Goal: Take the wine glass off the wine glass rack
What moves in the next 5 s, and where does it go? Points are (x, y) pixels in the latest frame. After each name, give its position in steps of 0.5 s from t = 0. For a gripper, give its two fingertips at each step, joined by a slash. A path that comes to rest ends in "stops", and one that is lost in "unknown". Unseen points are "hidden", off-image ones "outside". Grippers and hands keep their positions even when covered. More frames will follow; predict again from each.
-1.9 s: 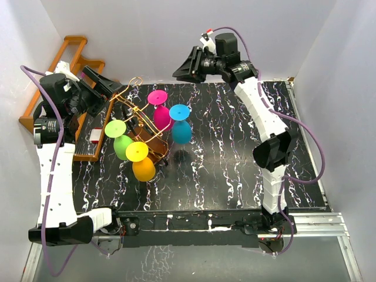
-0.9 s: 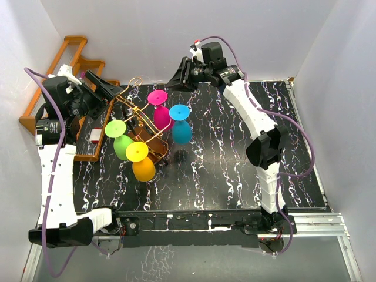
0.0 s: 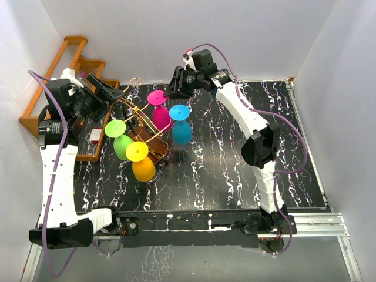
pink wine glass: (159, 110) (159, 110) (163, 105) (163, 101) (157, 103) (165, 105) (200, 86) (222, 72) (199, 76) (179, 80) (174, 86)
robot's left gripper: (111, 106)/(122, 92) (111, 107)/(122, 93) (111, 107)/(121, 93) (109, 106)/(122, 89) (115, 102)/(124, 85) (118, 98)/(126, 82) (124, 89)/(130, 72) (152, 87)/(154, 80) (156, 113)/(160, 98) (155, 118)/(160, 102) (158, 110)/(159, 107)
robot's right gripper: (164, 95)/(169, 98) (162, 96)/(165, 97) (161, 92)/(162, 93) (160, 86)/(161, 86) (156, 88)/(157, 89) (163, 96)/(164, 97) (186, 75)/(187, 75) (215, 94)/(216, 92) (181, 122)/(181, 120) (169, 113)/(169, 112) (160, 120)/(160, 118)

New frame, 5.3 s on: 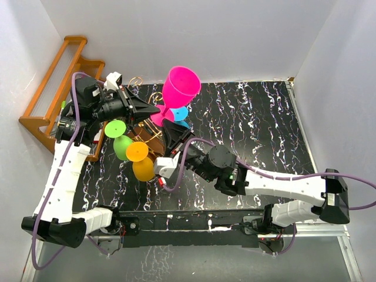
pink wine glass: (176, 93) (172, 83) (171, 82) (174, 89) (173, 89) (175, 86) (208, 79) (253, 99) (253, 115) (250, 116) (249, 115)
robot's left gripper: (159, 110)/(159, 109) (153, 100)/(153, 100) (146, 95)/(146, 95) (148, 95)/(148, 95) (148, 95)/(148, 95) (144, 98)/(149, 94) (124, 100)/(134, 92) (121, 102)/(130, 95) (123, 105)/(132, 98) (124, 106)/(133, 99) (129, 102)/(138, 95)
robot's right gripper: (160, 124)/(162, 120) (207, 119)/(213, 115) (228, 65)/(236, 66) (207, 76)/(211, 75) (192, 82)/(198, 81) (187, 85)/(187, 85) (232, 61)/(233, 61) (266, 105)/(267, 105) (264, 114)/(266, 115) (254, 92)/(264, 96) (196, 99)/(204, 101)

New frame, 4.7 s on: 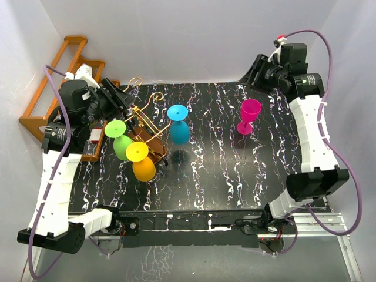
blue wine glass: (179, 125) (179, 125) (179, 125) (179, 125) (184, 122) (184, 117) (182, 123) (207, 120) (210, 84) (189, 71) (180, 71)
robot's left gripper: (125, 105)/(134, 98) (132, 102)/(140, 95) (131, 102)/(140, 96) (131, 104)/(139, 98) (131, 105)/(139, 99) (131, 106)/(139, 100) (135, 107)/(145, 97) (146, 100)/(155, 85) (160, 97)/(163, 85) (161, 102)/(163, 86) (160, 106)/(162, 90)
robot's right gripper: (239, 82)/(247, 86) (190, 104)/(197, 107) (182, 111)/(191, 113) (180, 111)/(185, 112) (180, 107)/(182, 108) (177, 106)/(178, 106) (175, 115)/(176, 115) (193, 118)/(194, 118) (211, 100)/(212, 98) (172, 108)/(173, 107) (167, 106)/(168, 104)

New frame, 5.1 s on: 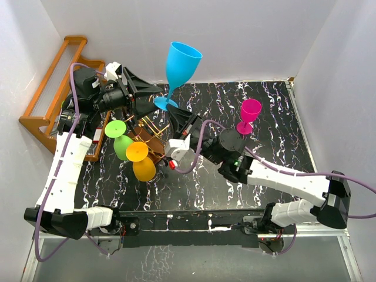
blue wine glass: (179, 70) (173, 82) (169, 81) (168, 96) (167, 98) (171, 96) (229, 69) (227, 109) (226, 117) stops
robot's left gripper: (160, 105)/(162, 90) (161, 100)/(161, 100) (150, 93)/(150, 93) (143, 101)/(144, 101) (141, 102)/(141, 101) (137, 104)/(141, 100) (122, 109)/(129, 102) (118, 111)/(125, 105) (118, 112)/(125, 107) (118, 115)/(125, 109) (119, 116)/(126, 110)
robot's right gripper: (164, 107)/(165, 106) (159, 117)/(162, 111) (212, 115)/(213, 114) (206, 81)/(217, 79) (190, 89)/(196, 85) (181, 93)/(182, 93) (241, 72)/(242, 72) (237, 109)/(239, 109) (234, 114)/(237, 114) (223, 104)/(235, 104) (169, 144)/(176, 143)

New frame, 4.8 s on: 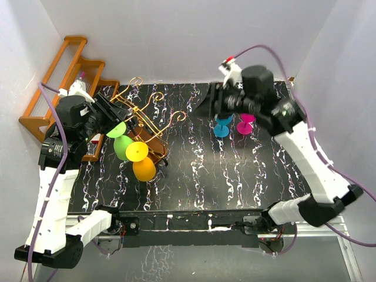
orange-yellow wine glass: (141, 162) (141, 162) (141, 162) (141, 162) (141, 158) (142, 153) (139, 151) (134, 152) (131, 149) (140, 145) (179, 133)
robot's left gripper: (119, 116)/(126, 111) (119, 116)/(126, 110) (117, 116)/(124, 111) (117, 117)/(123, 112) (116, 118)/(123, 113) (116, 118)/(123, 113) (116, 119)/(122, 113) (115, 120)/(122, 114) (115, 120)/(122, 114) (116, 120)/(122, 115) (129, 113)/(141, 97)
robot's right gripper: (191, 114)/(199, 113) (156, 146)/(164, 148) (146, 151)/(153, 153) (140, 155)/(145, 156) (140, 153)/(141, 154) (138, 146)/(139, 147) (135, 145)/(136, 145) (129, 146)/(130, 146) (125, 144)/(126, 144) (133, 138)/(134, 138) (169, 137)/(170, 138)

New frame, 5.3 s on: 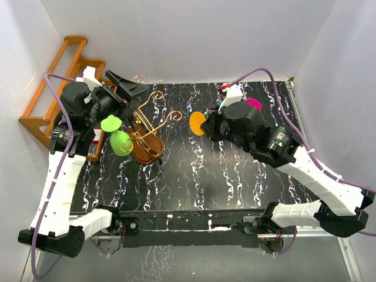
orange-yellow wine glass: (211, 122) (202, 81) (190, 70) (175, 75) (171, 81) (163, 86) (164, 92) (165, 93) (188, 79) (244, 76) (281, 103)
robot's left gripper: (140, 103)/(148, 86) (156, 108)/(160, 94) (157, 111)/(161, 96) (159, 103)/(160, 103) (148, 100)/(148, 100) (139, 103)/(140, 103) (138, 105)/(138, 105) (138, 106)/(138, 105) (131, 108)/(138, 102) (112, 118)/(120, 110) (103, 129)/(115, 118)
robot's right gripper: (201, 126)/(202, 126) (197, 106)/(198, 105) (174, 104)/(175, 103) (165, 108)/(166, 107) (197, 118)/(206, 110) (222, 87)/(225, 87) (195, 76)/(200, 73) (177, 86)/(183, 83) (185, 81)/(186, 80) (279, 63)/(281, 64) (286, 117)/(287, 117)

